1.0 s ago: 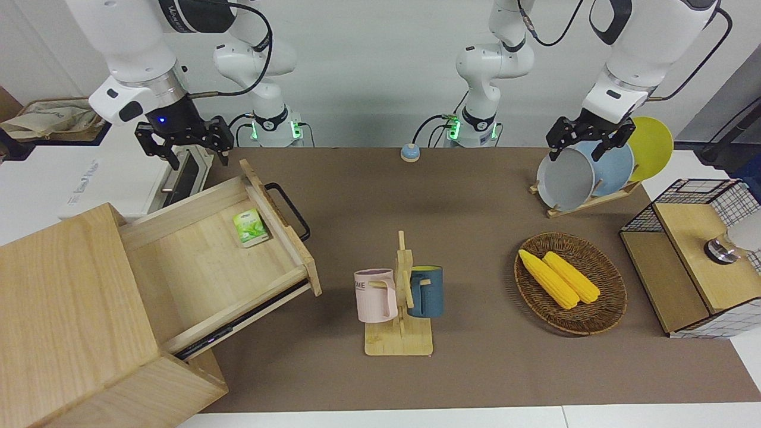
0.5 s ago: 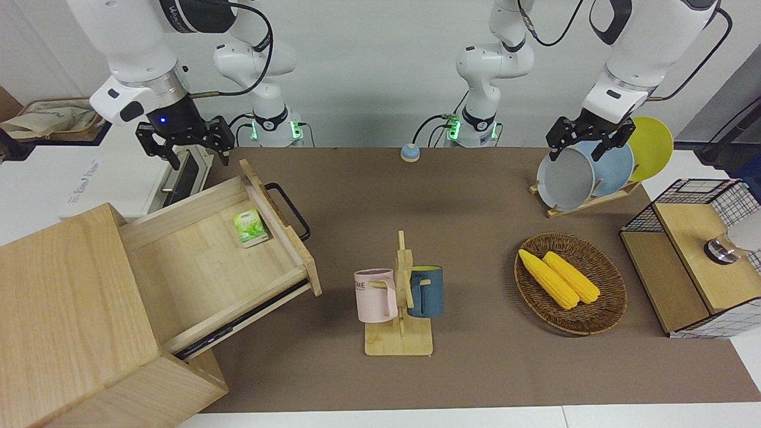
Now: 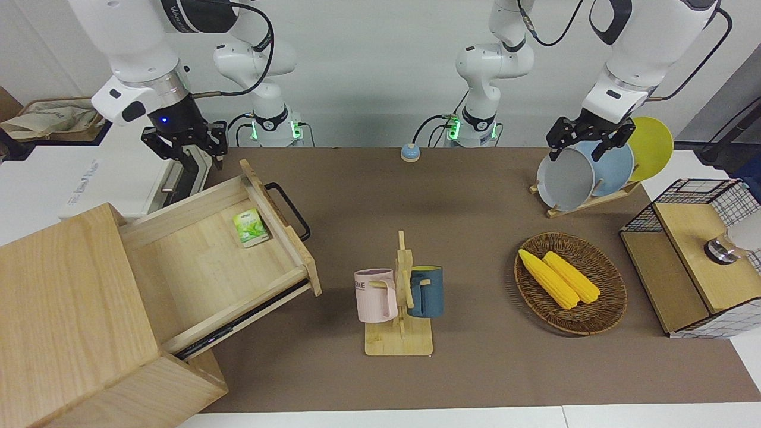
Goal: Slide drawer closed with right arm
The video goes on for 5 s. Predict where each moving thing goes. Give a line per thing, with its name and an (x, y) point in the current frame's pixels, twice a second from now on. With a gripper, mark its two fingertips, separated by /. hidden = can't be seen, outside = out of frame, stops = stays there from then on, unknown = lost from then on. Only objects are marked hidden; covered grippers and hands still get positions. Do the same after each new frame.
wooden drawer with black handle: (214, 259) (214, 259) (214, 259) (214, 259) (214, 259) (214, 259) (214, 259) (214, 259) (214, 259) (208, 263) (183, 276)
small green packet: (250, 227) (250, 227) (250, 227) (250, 227) (250, 227) (250, 227) (250, 227) (250, 227) (249, 227) (243, 231) (217, 243)
robot's right gripper: (191, 170)/(220, 168) (204, 170)/(205, 170) (213, 168)/(214, 168) (266, 156)/(266, 156) (302, 148)/(302, 148) (322, 165)/(322, 165) (328, 191)/(328, 191) (328, 207)/(329, 207) (316, 221)/(316, 222) (305, 228)/(306, 228) (282, 239)/(282, 240)

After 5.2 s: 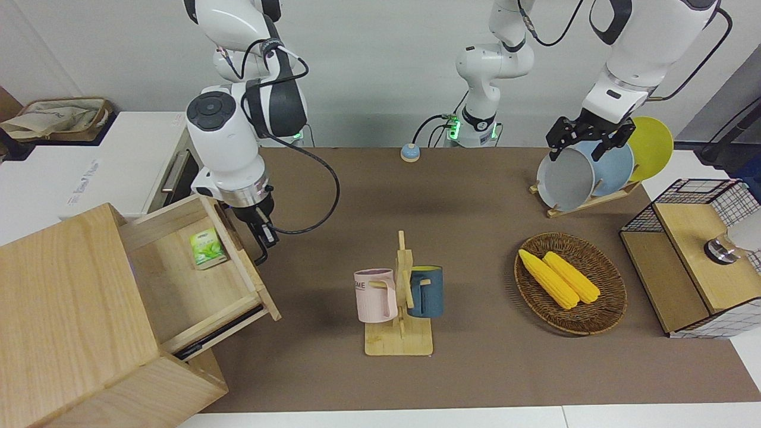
wooden drawer with black handle: (172, 282) (155, 291) (139, 300) (126, 306) (112, 313) (99, 320) (93, 323) stops
small green packet: (207, 248) (189, 257) (173, 265) (160, 271) (147, 278) (139, 282) hidden hidden hidden hidden hidden
robot's right gripper: (271, 245)/(271, 245) (256, 254)/(257, 255) (242, 260)/(242, 261) (227, 266)/(227, 266) (213, 269)/(214, 269) (197, 271)/(197, 271) (193, 272)/(193, 272) (200, 273)/(200, 273) (242, 256)/(242, 256) (258, 218)/(258, 218) (253, 183)/(253, 183)

